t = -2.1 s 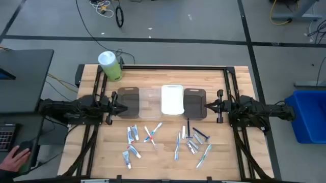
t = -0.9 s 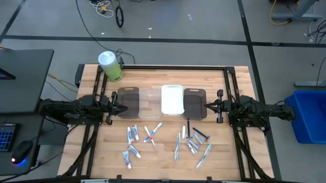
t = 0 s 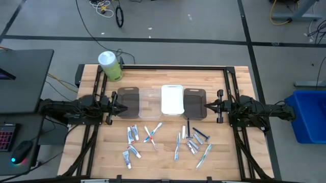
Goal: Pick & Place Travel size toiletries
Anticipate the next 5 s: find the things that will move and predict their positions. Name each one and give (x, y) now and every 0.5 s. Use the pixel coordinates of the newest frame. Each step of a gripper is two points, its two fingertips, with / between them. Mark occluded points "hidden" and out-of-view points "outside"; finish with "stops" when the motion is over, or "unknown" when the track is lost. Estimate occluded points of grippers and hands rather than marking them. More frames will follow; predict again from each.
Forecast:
robot's left gripper: (128, 108)/(128, 110) (128, 108)/(128, 110) (128, 107)/(128, 108) (127, 105)/(127, 106) (127, 104)/(126, 105) (126, 103)/(126, 104) (124, 100)/(124, 102) (125, 99)/(125, 99) (127, 95)/(127, 95) (126, 88)/(126, 88) (128, 89)/(128, 90)
robot's right gripper: (204, 106)/(204, 105) (204, 106)/(204, 105) (204, 106)/(204, 105) (204, 106)/(204, 105) (204, 106)/(204, 105) (204, 106)/(204, 106) (207, 101)/(207, 101) (210, 96)/(210, 95) (211, 90)/(211, 90) (213, 82)/(213, 81) (201, 90)/(201, 90)

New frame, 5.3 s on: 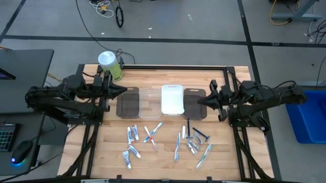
robot's left gripper: (128, 89)/(128, 89) (128, 88)/(128, 88) (129, 87)/(129, 88) (134, 92)/(134, 93) stops
robot's right gripper: (197, 103)/(197, 103) (199, 132)/(199, 132) (208, 141)/(207, 141) (212, 145)/(209, 141) (212, 149)/(207, 141) (214, 149)/(207, 143) (213, 148)/(207, 144) (212, 148)/(210, 146) (215, 151)/(212, 149) (215, 152)/(212, 150) (217, 147)/(214, 145)

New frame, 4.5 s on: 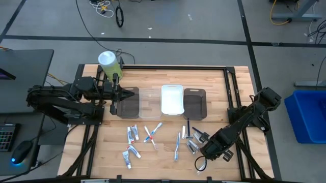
teal and white toothbrush: (206, 161) (209, 157) (201, 138) (194, 115) (186, 103) (186, 94) (180, 92) (174, 89) (165, 89) (163, 87) (162, 86)
robot's left gripper: (135, 93)/(135, 94) (135, 94)/(135, 94) (135, 94)/(135, 94) (135, 93)/(135, 94) (135, 93)/(135, 93) (135, 93)/(135, 93) (135, 93)/(135, 93) (135, 92)/(135, 93) (135, 92)/(135, 93) (144, 85)/(144, 87) (153, 82)/(155, 90)
robot's right gripper: (215, 152)/(212, 150) (217, 147)/(214, 145) (212, 131)/(210, 128) (205, 111)/(205, 108) (195, 111)/(196, 108) (194, 109)/(195, 107) (187, 105)/(189, 103) (178, 104)/(180, 102) (171, 104)/(172, 103) (168, 102)/(169, 100) (165, 99)/(166, 97)

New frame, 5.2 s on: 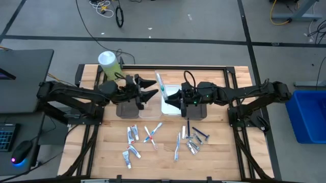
teal and white toothbrush: (161, 86) (161, 88) (160, 89) (161, 90) (157, 91) (152, 93) (149, 96) (150, 98) (150, 100) (151, 102) (152, 103)
robot's left gripper: (157, 82)/(159, 90) (164, 86)/(164, 94) (164, 88)/(164, 91) (164, 90)/(164, 91) (162, 89)/(162, 90) (152, 89)/(153, 90) (152, 94)/(153, 95) (153, 98)/(154, 99) (152, 97)/(155, 100) (153, 99)/(157, 103) (155, 92)/(157, 96)
robot's right gripper: (165, 101)/(165, 98) (166, 103)/(166, 101) (166, 104)/(166, 101) (166, 104)/(166, 101) (169, 105)/(170, 98) (175, 103)/(175, 96) stops

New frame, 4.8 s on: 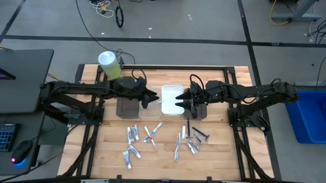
robot's left gripper: (157, 94)/(159, 98) (154, 95)/(154, 96) (150, 99)/(150, 99) (149, 104)/(149, 104) (148, 109)/(148, 110) (150, 117)/(150, 118) (154, 131)/(154, 131) (159, 134)/(158, 136) (155, 128)/(153, 133) (157, 131)/(152, 141) (157, 138)/(151, 146)
robot's right gripper: (175, 104)/(176, 98) (176, 103)/(176, 100) (176, 106)/(176, 106) (181, 119)/(181, 119) (185, 124)/(185, 124) stops

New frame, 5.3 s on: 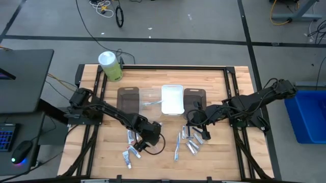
red and white toothbrush: (151, 138) hidden hidden hidden hidden hidden hidden hidden hidden hidden (150, 97)
robot's left gripper: (156, 140)/(150, 147) (156, 141)/(150, 148) (156, 141)/(150, 148) (155, 143)/(151, 146) (156, 145)/(155, 146) (160, 146)/(159, 147) (163, 145)/(162, 146) (158, 140)/(158, 141) (158, 127)/(157, 128) (158, 99)/(158, 100) (156, 87)/(157, 88)

